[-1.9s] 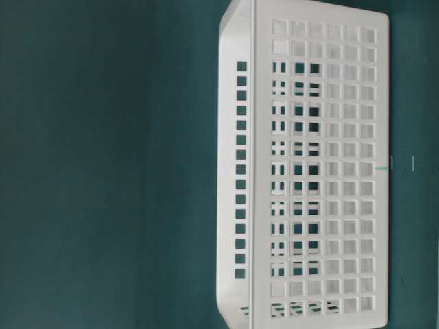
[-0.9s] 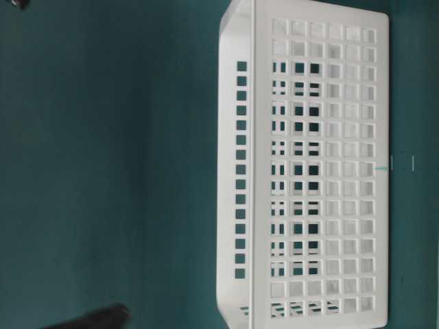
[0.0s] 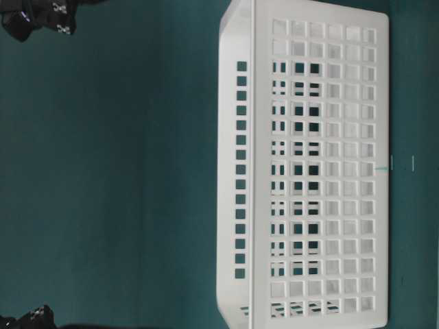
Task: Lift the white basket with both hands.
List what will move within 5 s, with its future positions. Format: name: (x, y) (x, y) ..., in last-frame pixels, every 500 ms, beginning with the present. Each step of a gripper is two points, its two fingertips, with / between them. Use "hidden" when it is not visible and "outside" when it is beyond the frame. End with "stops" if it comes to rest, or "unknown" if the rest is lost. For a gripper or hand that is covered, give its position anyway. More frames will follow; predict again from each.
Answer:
white perforated plastic basket: (303, 166) (303, 166) (303, 166) (303, 166) (303, 166) (303, 166) (297, 166) (279, 168) (271, 165) (277, 164) (296, 165)
left gripper: (166, 328)/(164, 328) (175, 310)/(173, 305) (224, 290)/(222, 286) (270, 284)/(268, 280) (298, 285)/(296, 281) (301, 292)/(299, 287) (293, 301)/(291, 295) (273, 304)/(271, 297) (265, 303)/(262, 296) (270, 312)/(267, 304) (285, 322)/(282, 316)
right gripper: (173, 0)/(171, 0) (189, 31)/(189, 26) (227, 43)/(226, 39) (269, 48)/(268, 45) (296, 53)/(295, 49) (301, 45)/(301, 41) (300, 34)/(301, 27) (284, 36)/(286, 29) (276, 30)/(278, 23) (279, 22)/(283, 14) (290, 14)/(296, 7)

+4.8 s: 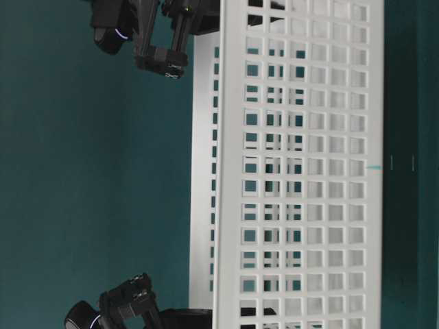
white perforated plastic basket: (287, 164) (308, 166) (329, 169) (344, 170) (357, 172) (362, 172) stops
left gripper: (280, 320)/(276, 313) (293, 325)/(289, 321) (307, 328)/(302, 328) (326, 328)/(321, 328) (343, 328)/(338, 328) (349, 328)/(345, 328) (358, 328)/(354, 328) (367, 328)/(365, 328) outside outside outside
right gripper: (284, 18)/(290, 8) (299, 9)/(305, 4) (314, 0)/(319, 0) (333, 0)/(339, 0) (351, 0)/(357, 0) (359, 0)/(364, 0) (366, 5)/(369, 3) (323, 8)/(321, 5) (203, 2)/(196, 2) (88, 25)/(8, 29) (12, 27)/(0, 29)

